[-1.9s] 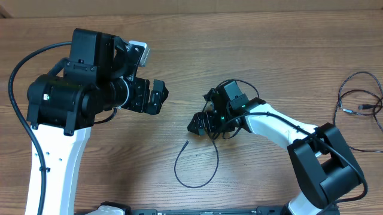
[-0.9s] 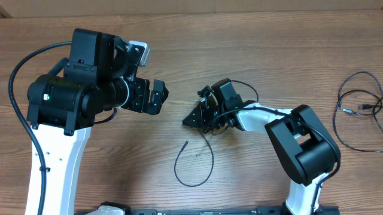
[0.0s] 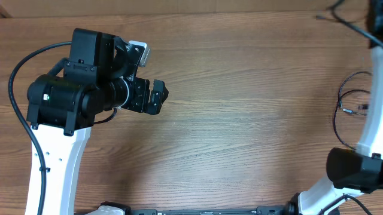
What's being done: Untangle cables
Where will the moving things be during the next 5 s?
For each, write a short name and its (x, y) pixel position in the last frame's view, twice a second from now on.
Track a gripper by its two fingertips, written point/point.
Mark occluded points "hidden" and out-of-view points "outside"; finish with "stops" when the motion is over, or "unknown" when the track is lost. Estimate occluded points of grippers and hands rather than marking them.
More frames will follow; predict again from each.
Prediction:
thin black cable: (359, 24) (364, 88) (357, 76) stops
robot's left gripper: (133, 86)/(167, 94) (133, 86)/(167, 94) (133, 86)/(167, 94) (133, 86)/(167, 94) (133, 86)/(167, 94) (133, 86)/(167, 94) (133, 86)/(167, 94) (130, 90)/(164, 98) (124, 93)/(157, 103) (115, 110)/(152, 123) (119, 122)/(151, 130)
robot's right gripper: outside outside outside (317, 55)/(341, 73) (256, 62)/(292, 69) (233, 80)/(266, 85) stops

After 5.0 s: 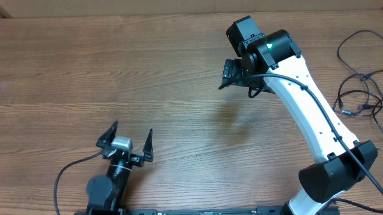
robot's left gripper: (119, 122)/(151, 130) (110, 124)/(142, 128) (106, 125)/(138, 127) stops
robot's right gripper: (233, 81)/(265, 86) (233, 81)/(265, 86) (233, 81)/(265, 86) (233, 80)/(265, 85) (240, 74)/(271, 83) (266, 96)/(289, 103) (280, 114)/(301, 123) (280, 120)/(311, 119) (282, 120)/(314, 119) (285, 119)/(318, 120) (285, 119)/(318, 120)

